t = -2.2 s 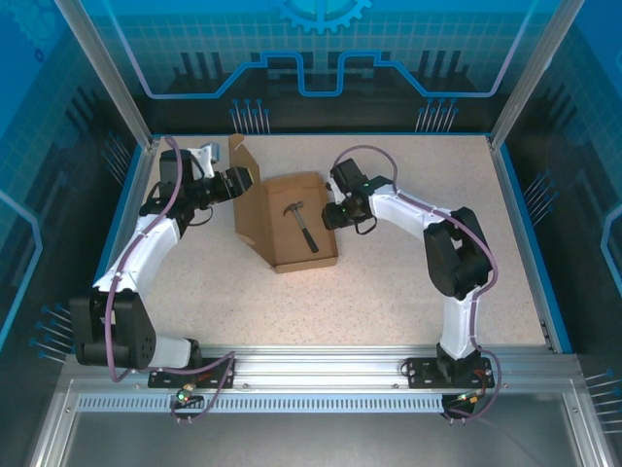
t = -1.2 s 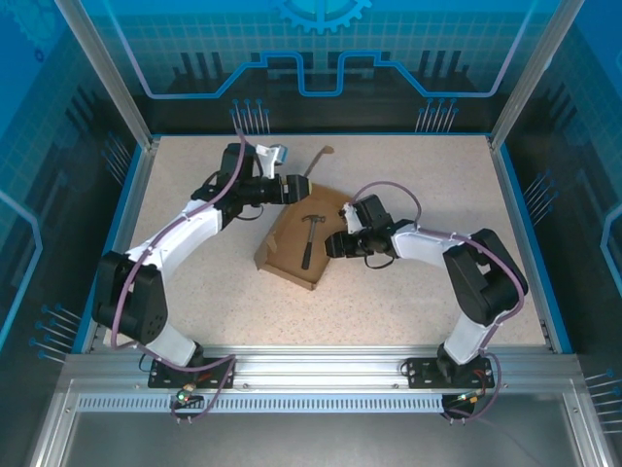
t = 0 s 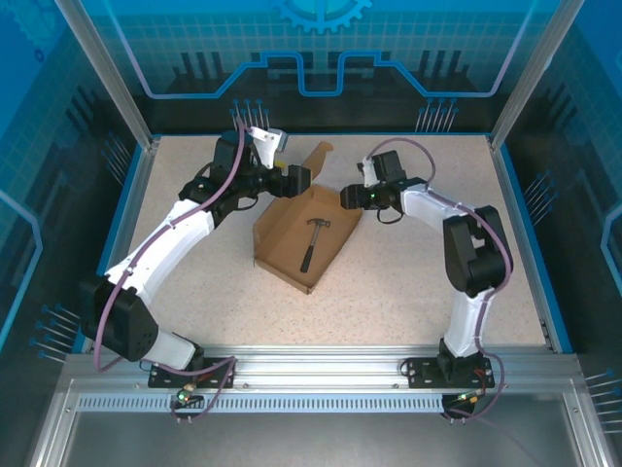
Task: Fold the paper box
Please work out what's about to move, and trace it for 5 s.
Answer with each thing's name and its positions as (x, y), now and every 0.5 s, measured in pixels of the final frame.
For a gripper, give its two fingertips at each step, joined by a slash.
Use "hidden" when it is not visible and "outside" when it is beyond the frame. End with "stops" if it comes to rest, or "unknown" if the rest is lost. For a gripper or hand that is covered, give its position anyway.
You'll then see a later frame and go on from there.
brown cardboard box: (305, 228) (298, 222) (291, 216) (289, 214) (289, 214) (288, 214) (288, 215) (287, 216) (296, 210) (307, 202) (309, 201)
small black-handled hammer: (313, 244) (305, 245) (298, 245) (298, 245) (298, 245) (298, 245) (297, 245) (296, 244) (300, 240) (306, 234) (308, 233)
robot's left gripper: (285, 167)/(309, 174) (239, 173)/(269, 178) (212, 214)/(243, 213) (207, 204)/(235, 203) (221, 196)/(241, 196) (225, 194)/(244, 196) (224, 193)/(244, 195) (224, 193)/(245, 195) (222, 187)/(247, 189) (222, 181)/(249, 184) (232, 172)/(255, 176)
robot's right gripper: (344, 200)/(362, 199) (343, 215)/(357, 214) (338, 226)/(353, 224) (337, 205)/(355, 201) (335, 183)/(352, 177) (320, 174)/(335, 161) (315, 171)/(324, 159) (321, 173)/(324, 170) (335, 179)/(336, 179) (365, 183)/(366, 183) (372, 181)/(372, 181)

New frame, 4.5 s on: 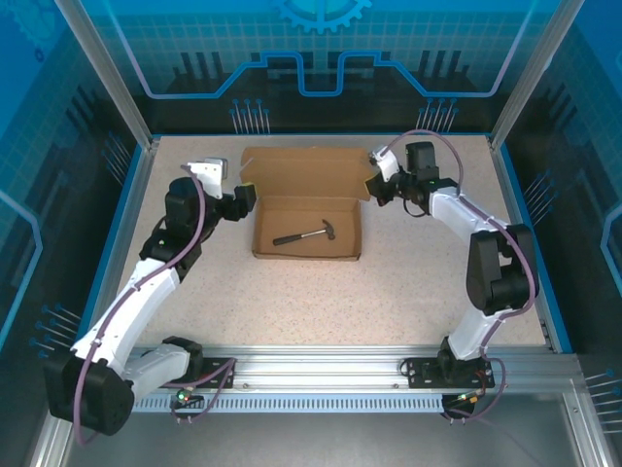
brown cardboard box: (307, 202) (309, 201) (311, 199) (310, 197) (308, 193) (317, 190) (328, 189) (334, 195) (339, 201) (341, 206) (342, 211)
small black-handled hammer: (306, 234) (308, 233) (309, 231) (309, 230) (307, 229) (318, 226) (330, 223) (335, 226) (338, 229) (340, 233) (341, 236)
robot's left gripper: (222, 181)/(249, 184) (233, 172)/(256, 176) (247, 170)/(263, 175) (254, 167)/(260, 168) (256, 165)/(256, 165) (263, 170)/(264, 170) (276, 171)/(277, 171) (280, 184)/(281, 184) (285, 195)/(285, 195) (288, 201)/(288, 201) (288, 206)/(288, 206)
robot's right gripper: (366, 183)/(366, 183) (372, 181)/(372, 181) (372, 181)/(372, 181) (372, 181)/(373, 180) (366, 176)/(366, 176) (369, 170)/(369, 170) (378, 161)/(379, 161) (378, 172)/(378, 172) (381, 177)/(381, 177) (383, 181)/(383, 181) (386, 187)/(386, 187)

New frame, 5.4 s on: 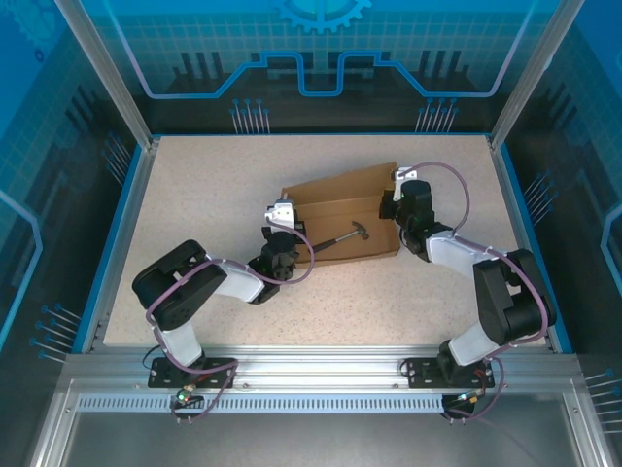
brown cardboard box: (343, 215) (344, 215) (346, 221) (349, 226) (351, 231) (354, 233) stops
robot's left gripper: (288, 207)/(289, 207) (290, 205)/(291, 205) (289, 213)/(290, 213) (290, 218)/(290, 218) (296, 220)/(296, 220) (297, 220)/(298, 220) (297, 220)/(298, 220) (297, 220)/(298, 220) (295, 228)/(303, 230) (282, 239)/(303, 245) (276, 245)/(298, 253)
robot's right gripper: (388, 192)/(388, 192) (389, 192)/(389, 192) (389, 200)/(390, 200) (390, 215)/(393, 215) (390, 222)/(400, 222) (402, 211)/(415, 210) (384, 176)/(400, 173) (356, 197)/(371, 191) (358, 207)/(371, 202) stops

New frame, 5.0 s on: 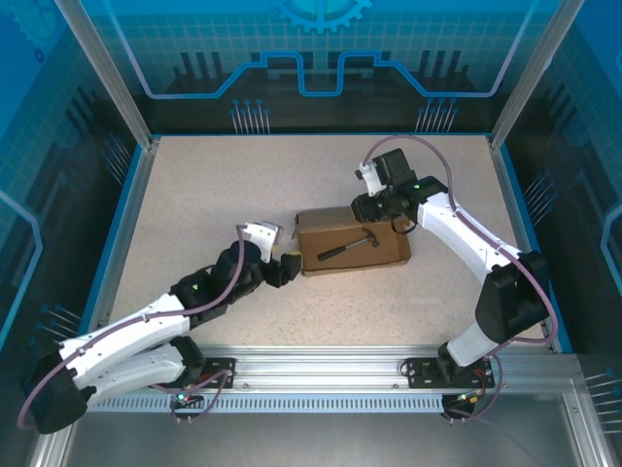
robot's left gripper: (276, 245)/(298, 254) (282, 211)/(304, 215) (285, 226)/(306, 231) (285, 227)/(307, 232) (284, 234)/(307, 239) (282, 245)/(304, 249) (283, 236)/(307, 240) (292, 192)/(317, 199) (307, 194)/(328, 200) (310, 217)/(326, 222) (304, 230)/(320, 235)
robot's right gripper: (357, 210)/(370, 206) (357, 217)/(369, 212) (356, 227)/(367, 223) (369, 213)/(385, 209) (391, 219)/(411, 219) (389, 231)/(406, 232) (388, 223)/(408, 224) (366, 230)/(387, 226) (351, 244)/(369, 240) (358, 231)/(377, 227) (374, 254)/(393, 253)

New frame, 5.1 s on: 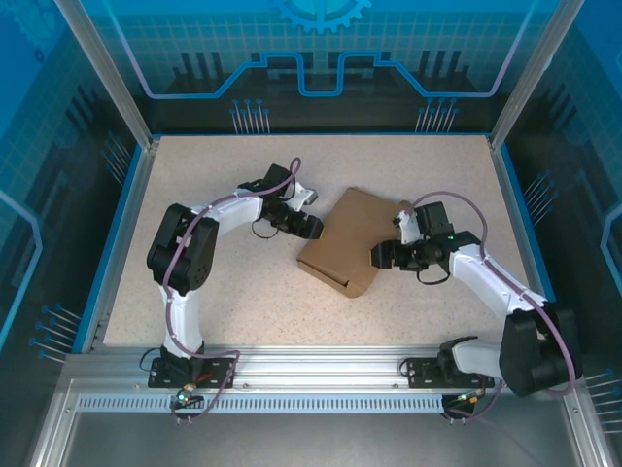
brown cardboard box: (356, 241) (355, 240) (354, 240) (354, 240) (349, 236) (346, 230) (346, 228) (347, 228) (350, 228) (355, 232) (359, 234)
robot's left gripper: (304, 231)/(320, 235) (306, 228)/(323, 232) (307, 228)/(323, 231) (310, 231)/(323, 232) (312, 233)/(320, 233) (311, 234)/(319, 234) (312, 235)/(319, 235) stops
robot's right gripper: (372, 259)/(392, 261) (364, 252)/(380, 256) (372, 248)/(385, 253) (376, 248)/(382, 251) (372, 239)/(374, 241) (360, 228)/(362, 230) (360, 228)/(365, 229) (362, 227)/(367, 228) (367, 228)/(371, 229) (379, 236)/(384, 237) (383, 238)/(395, 241)

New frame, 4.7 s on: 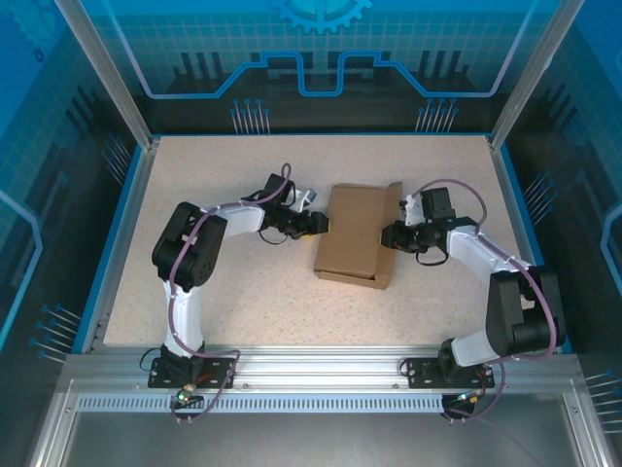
robot's left gripper: (317, 234)/(330, 231) (318, 234)/(331, 231) (324, 237)/(337, 235) (326, 238)/(341, 237) (323, 237)/(338, 239) (320, 237)/(338, 239) (315, 236)/(333, 236) (316, 238)/(326, 238) stops
robot's right gripper: (381, 240)/(388, 241) (383, 237)/(399, 242) (373, 238)/(391, 245) (369, 237)/(382, 244) (367, 238)/(378, 244) (368, 240)/(376, 244) (367, 241)/(374, 244) (366, 242)/(376, 246) (367, 241)/(374, 245) (376, 238)/(384, 244) (378, 241)/(379, 242)

